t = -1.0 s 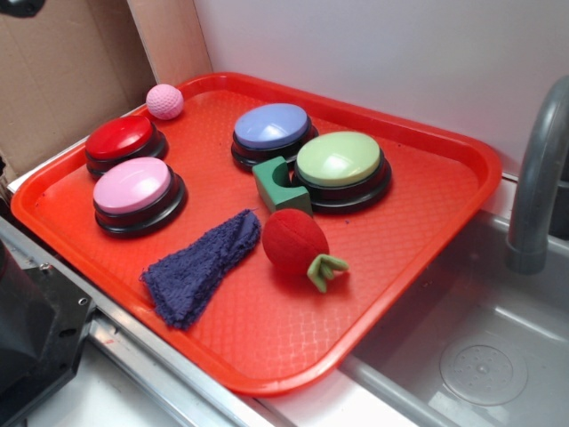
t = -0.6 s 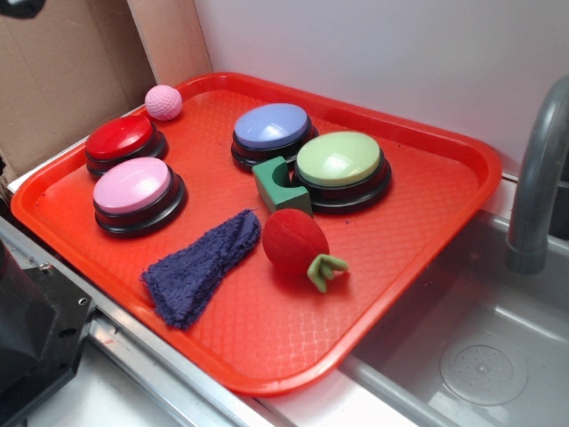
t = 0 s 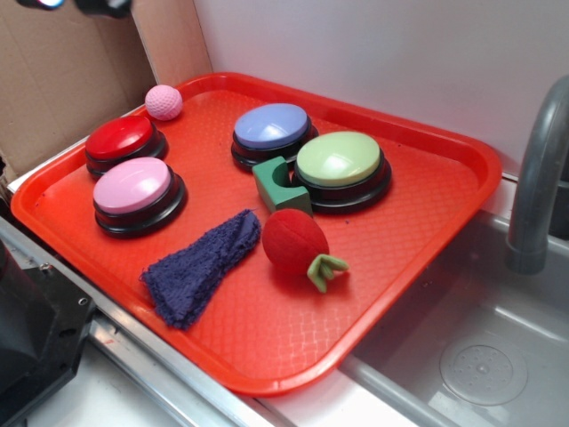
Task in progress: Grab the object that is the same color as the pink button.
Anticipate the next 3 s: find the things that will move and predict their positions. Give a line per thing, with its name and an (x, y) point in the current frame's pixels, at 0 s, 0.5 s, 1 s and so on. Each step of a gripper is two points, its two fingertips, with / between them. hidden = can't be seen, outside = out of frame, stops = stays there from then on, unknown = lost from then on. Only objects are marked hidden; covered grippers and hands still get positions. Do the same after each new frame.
robot's right gripper: (57, 15)/(112, 21) (99, 42)/(156, 45) (115, 75)/(169, 79) (139, 107)/(191, 113) (151, 108)/(195, 113) (157, 110)/(184, 112) (169, 83)/(191, 85)

